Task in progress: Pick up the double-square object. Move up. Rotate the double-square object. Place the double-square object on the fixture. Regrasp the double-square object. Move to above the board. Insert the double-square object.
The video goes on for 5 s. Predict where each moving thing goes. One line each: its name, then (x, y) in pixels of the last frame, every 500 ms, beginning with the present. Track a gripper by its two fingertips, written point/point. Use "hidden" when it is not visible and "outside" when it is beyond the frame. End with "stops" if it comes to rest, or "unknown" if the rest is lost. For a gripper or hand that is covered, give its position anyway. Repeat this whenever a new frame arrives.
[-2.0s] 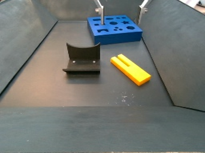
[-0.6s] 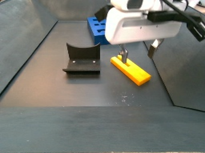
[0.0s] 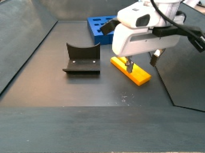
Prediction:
yellow two-pronged block: (130, 69) (130, 69) (130, 69) (130, 69) (131, 70) (131, 68) (132, 62) (135, 58) (137, 57) (140, 57) (143, 56)
gripper: (130, 71)/(151, 65) (125, 76)/(145, 70) (121, 81)/(141, 75) (127, 79)/(136, 76) (130, 79)/(139, 76) (129, 78)/(138, 76) (132, 72)/(141, 69) (133, 65)/(142, 63) (132, 64)/(143, 64) (132, 63)/(143, 65) (132, 62)/(143, 66)

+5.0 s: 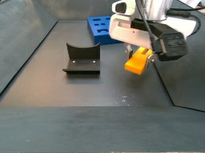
yellow two-pronged block: (143, 56) (146, 58) (149, 60) (151, 62) (150, 65) (149, 67) (149, 69) (146, 71) (143, 72) (142, 76) (140, 80)
gripper: (132, 62)/(143, 66) (133, 61)/(142, 67) (135, 61)/(140, 67) (136, 61)/(138, 67) (138, 61)/(136, 67) (140, 62)/(134, 66) (141, 62)/(133, 66) (142, 63)/(132, 65) (143, 65)/(132, 65) (141, 71)/(131, 72) (147, 73)/(123, 73)

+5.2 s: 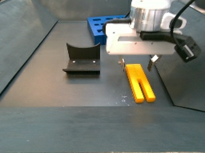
gripper: (148, 69)/(124, 70) (150, 61)/(125, 62) (152, 54)/(127, 58) (148, 55)/(130, 64) (144, 54)/(133, 66) (140, 53)/(138, 67) (136, 53)/(143, 67) (132, 53)/(147, 67) (129, 55)/(150, 65) (127, 56)/(152, 63) (126, 59)/(152, 60)

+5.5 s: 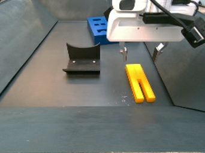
yellow two-pronged block: (139, 82) (139, 82) (139, 82) (139, 82) (140, 80) (141, 75) (143, 68) (145, 60) (149, 49) (152, 38) (143, 38)
gripper: (126, 60)/(152, 60) (126, 66)/(150, 66) (125, 71)/(149, 71) (124, 74)/(147, 74) (130, 74)/(141, 74) (131, 66)/(143, 66) (132, 60)/(144, 60) (134, 52)/(146, 52) (136, 41)/(149, 41) (139, 28)/(153, 29) (129, 31)/(142, 32)

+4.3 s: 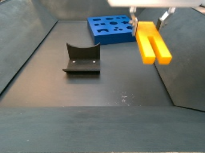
yellow two-pronged block: (152, 42) (150, 35) (134, 39) (122, 35) (110, 31) (102, 21) (97, 18) (93, 18) (90, 19) (86, 26) (86, 39)
gripper: (138, 34)/(152, 34) (135, 28)/(149, 28) (123, 33)/(136, 34) (114, 35)/(127, 37) (103, 27)/(115, 28) (94, 13)/(106, 14) (90, 11)/(101, 11) (86, 9)/(97, 9) (83, 8)/(94, 8) (80, 14)/(91, 13) (80, 28)/(90, 28)

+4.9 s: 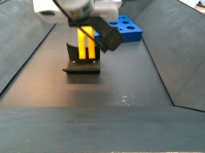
yellow two-pronged block: (86, 38) (86, 47) (85, 48) stops
gripper: (80, 26)/(90, 25) (80, 37)/(90, 37) (72, 31)/(95, 31) (70, 17)/(95, 16) outside outside outside outside outside outside outside

